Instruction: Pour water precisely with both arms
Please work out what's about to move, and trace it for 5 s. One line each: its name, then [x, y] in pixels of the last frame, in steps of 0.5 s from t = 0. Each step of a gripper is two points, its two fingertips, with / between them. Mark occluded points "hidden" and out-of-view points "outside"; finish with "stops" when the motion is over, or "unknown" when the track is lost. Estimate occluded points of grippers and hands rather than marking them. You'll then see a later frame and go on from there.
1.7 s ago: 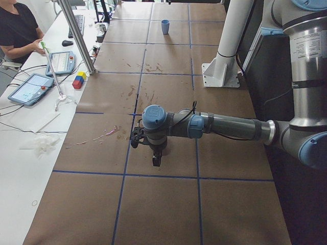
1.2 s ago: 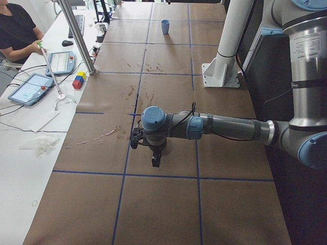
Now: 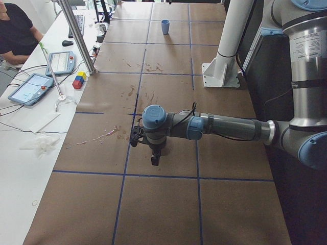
light green bowl: hidden [158, 140] [158, 140] [158, 140] [158, 140] [158, 140] hidden hidden hidden hidden [164, 71]
robot's left gripper: [157, 162]/[160, 145] [154, 154]/[156, 138] [150, 154]/[152, 139] [154, 155]/[156, 140] [157, 154]/[158, 142] [157, 148]/[157, 146] [155, 135]/[155, 135] [151, 113]/[151, 112] [156, 91]/[156, 91] [162, 78]/[162, 78] [165, 76]/[165, 76]

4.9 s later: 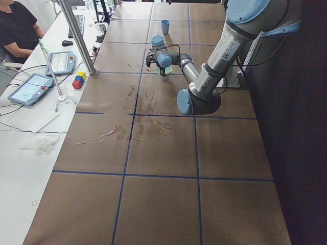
robot's left gripper: [164, 76]/[164, 76] [166, 76]/[166, 76] [165, 76]/[166, 74] [163, 74]/[164, 67] [164, 75]/[164, 65] [163, 76]/[163, 66] [162, 76]/[162, 65] stops
robot's right gripper: [170, 4]/[167, 1] [170, 4]/[167, 1] [170, 4]/[167, 1] [168, 7]/[166, 4] [169, 11]/[168, 8] [172, 17]/[170, 13] [172, 20]/[170, 16] [172, 24]/[171, 18] stops

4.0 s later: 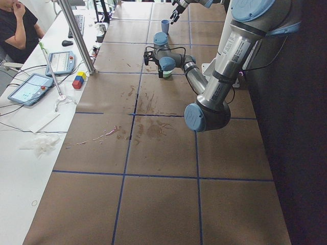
robot's right gripper: [172, 24]/[171, 19] [172, 25]/[171, 19] [171, 25]/[170, 19] [170, 25]/[170, 19] [170, 26]/[170, 20] [169, 27]/[169, 21] [169, 29]/[169, 23] stops

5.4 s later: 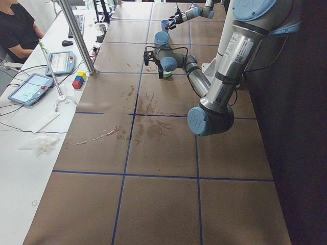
robot's left gripper: [161, 78]/[160, 67] [161, 79]/[160, 67] [161, 78]/[161, 67] [161, 78]/[161, 67] [161, 77]/[161, 66] [162, 79]/[161, 68] [162, 80]/[161, 68] [161, 82]/[161, 70] [161, 83]/[160, 72] [161, 85]/[160, 74] [161, 86]/[160, 75]
robot's right gripper: [166, 28]/[166, 22] [166, 29]/[165, 23] [165, 30]/[165, 23] [164, 28]/[164, 23] [163, 28]/[163, 22] [161, 31]/[160, 25] [161, 36]/[160, 30] [163, 44]/[162, 37] [165, 49]/[164, 42] [165, 54]/[164, 45] [166, 56]/[165, 46]

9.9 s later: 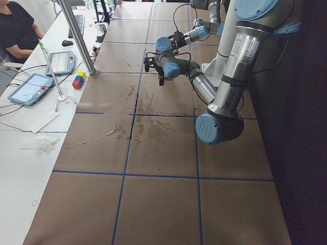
blue cup: hidden [166, 36] [165, 31] [165, 25] [165, 24] [164, 23] [163, 24] [163, 25] [161, 26] stops
robot's right gripper: [166, 54]/[164, 45] [166, 44]/[166, 38] [165, 33]/[165, 28] [164, 27]/[165, 23] [164, 26]/[165, 22] [164, 26]/[165, 22] [164, 27]/[165, 23] [162, 27]/[163, 23] [160, 29]/[161, 25] stops

